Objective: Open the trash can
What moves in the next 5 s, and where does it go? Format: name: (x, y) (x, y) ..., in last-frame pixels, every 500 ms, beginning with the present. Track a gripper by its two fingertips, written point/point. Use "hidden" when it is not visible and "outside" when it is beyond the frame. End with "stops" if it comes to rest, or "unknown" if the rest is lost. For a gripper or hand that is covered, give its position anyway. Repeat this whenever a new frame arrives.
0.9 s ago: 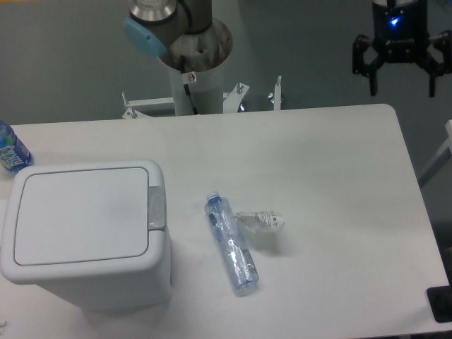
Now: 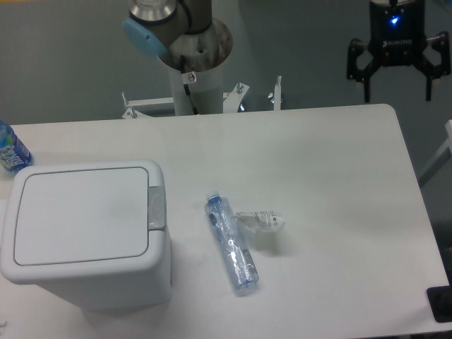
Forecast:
white trash can lid: (83, 215) (83, 215) (83, 215) (83, 215) (83, 215) (83, 215) (83, 215) (83, 215) (83, 215) (50, 206) (14, 195)
gripper: (427, 98)/(370, 99) (390, 125)/(333, 130) (293, 169)/(241, 169) (233, 196)/(184, 195) (215, 207)/(165, 205) (209, 211)/(160, 208) (208, 213)/(159, 211) (208, 215)/(159, 213) stops

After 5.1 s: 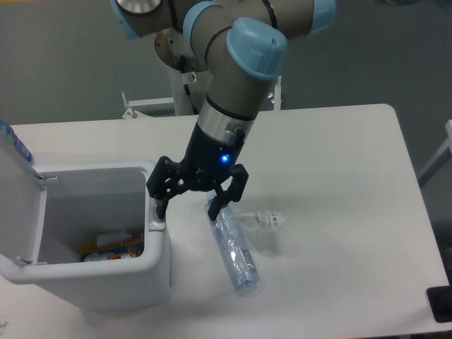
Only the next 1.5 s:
gripper: (210, 217)/(161, 215) (242, 208)/(189, 211) (340, 178)/(287, 193) (403, 149)/(346, 154)

